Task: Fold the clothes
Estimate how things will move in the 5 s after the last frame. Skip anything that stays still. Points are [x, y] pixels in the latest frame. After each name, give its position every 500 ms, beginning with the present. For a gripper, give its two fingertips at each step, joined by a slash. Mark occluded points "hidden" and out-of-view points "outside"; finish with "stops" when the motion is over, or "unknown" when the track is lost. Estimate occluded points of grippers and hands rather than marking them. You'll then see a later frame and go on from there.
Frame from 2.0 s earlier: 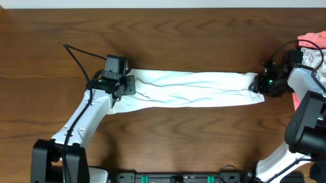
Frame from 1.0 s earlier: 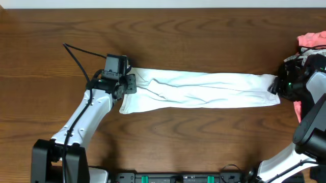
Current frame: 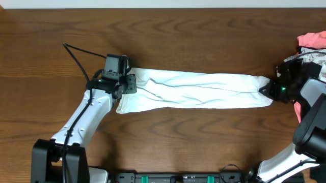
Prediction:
white printed T-shirt: [192, 90] [188, 88] [177, 89] [173, 89] stops
robot's left gripper: [119, 83]/[133, 82] [120, 81]/[133, 81] [120, 79]/[133, 79] [120, 79]/[133, 79] [120, 80]/[133, 79] [120, 81]/[133, 80] [120, 81]/[133, 80] [119, 82]/[133, 81] [119, 84]/[133, 84] [119, 85]/[133, 84] [147, 82]/[163, 84]
robot's right gripper: [261, 91]/[261, 91] [252, 74]/[252, 74] [213, 79]/[213, 79] [197, 81]/[201, 79] [190, 83]/[201, 77] [190, 83]/[194, 81] [181, 85]/[192, 81] [175, 83]/[184, 79] [183, 75]/[195, 72] [212, 78]/[227, 77] [221, 78]/[237, 78]

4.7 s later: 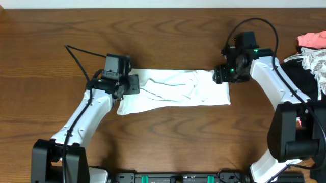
robot's left gripper: [125, 83]/[138, 83] [164, 83]/[183, 86] [179, 90]/[196, 93] [188, 93]/[205, 95] [187, 95]/[203, 95] [190, 94]/[202, 93] [198, 93]/[200, 93] [197, 91]/[198, 91] [187, 90]/[188, 90] [183, 91]/[183, 91] [176, 92]/[177, 92]
robot's right gripper: [214, 79]/[230, 78] [221, 78]/[238, 78] [222, 79]/[239, 79] [221, 83]/[237, 83] [221, 83]/[237, 83] [221, 83]/[237, 83] [222, 83]/[237, 83] [220, 83]/[239, 83] [221, 79]/[241, 79] stops

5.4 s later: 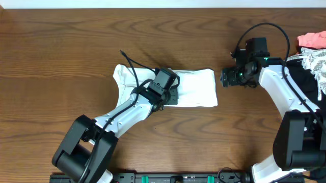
white printed T-shirt: [165, 88] [165, 88] [165, 88] [165, 88] [165, 88] [168, 88] [174, 87] [179, 87] [184, 86] stops
robot's left gripper: [169, 94]/[174, 94] [162, 82]/[176, 83] [172, 81]/[181, 83] [170, 86]/[179, 88] [164, 90]/[173, 92] [161, 87]/[171, 89] [130, 80]/[143, 77] [122, 83]/[135, 80] [119, 83]/[138, 79] stops
robot's right gripper: [221, 80]/[241, 79] [215, 78]/[232, 77] [208, 72]/[208, 72] [207, 82]/[207, 82] [205, 82]/[208, 81] [205, 82]/[208, 81] [204, 82]/[209, 81] [220, 83]/[229, 81] [233, 77]/[245, 77] [227, 82]/[241, 84] [222, 87]/[235, 90]

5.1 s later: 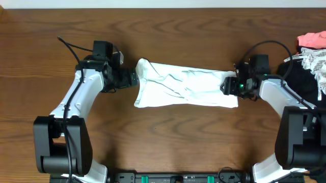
white printed T-shirt: [184, 86] [184, 86] [183, 86] [184, 86] [193, 83] [197, 81] [181, 86] [176, 88] [179, 86] [178, 86] [173, 90]
robot's right gripper: [222, 88]/[235, 90] [221, 89]/[234, 91] [224, 88]/[235, 90] [231, 91]/[231, 91] [251, 65]/[251, 65] [220, 64]/[220, 64] [200, 70]/[200, 70] [190, 70]/[190, 70] [205, 57]/[205, 57] [201, 57]/[201, 57] [183, 70]/[183, 70]

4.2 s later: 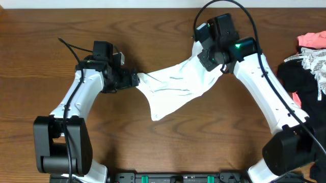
white printed T-shirt: [181, 84] [176, 87] [170, 91] [165, 95] [159, 97] [153, 100] [153, 100] [151, 102] stops
robot's left gripper: [118, 85]/[139, 81] [118, 85]/[139, 81] [116, 85]/[138, 81] [115, 84]/[137, 80] [115, 83]/[137, 79] [111, 83]/[132, 78] [111, 80]/[115, 79] [110, 80]/[115, 78] [109, 79]/[115, 77] [128, 71]/[129, 71] [154, 101]/[155, 101]
robot's right gripper: [207, 55]/[207, 55] [191, 62]/[191, 62] [177, 73]/[177, 73] [161, 85]/[161, 85] [157, 88]/[157, 88] [150, 95]/[150, 95] [150, 97]/[150, 97] [140, 117]/[146, 107] [133, 124]/[142, 107] [150, 90]/[163, 74] [197, 74]/[218, 65]

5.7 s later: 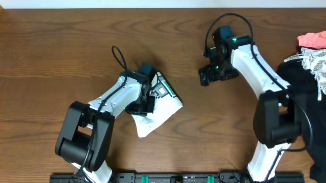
robot's left gripper: [144, 114]/[144, 114] [139, 95]/[139, 95] [130, 97]/[130, 97] [127, 91]/[127, 91] [138, 104]/[140, 105] [143, 121]/[145, 121] [143, 125]/[144, 125] [154, 92]/[156, 93] [160, 98]/[162, 98] [163, 85]/[166, 85] [172, 109]/[175, 110]
robot's right gripper: [203, 84]/[223, 78] [204, 85]/[224, 79] [204, 86]/[225, 80] [204, 86]/[225, 80] [204, 86]/[225, 81] [204, 86]/[225, 80] [204, 86]/[225, 80] [204, 87]/[226, 81] [213, 85]/[236, 82] [220, 85]/[243, 84] [220, 85]/[243, 84]

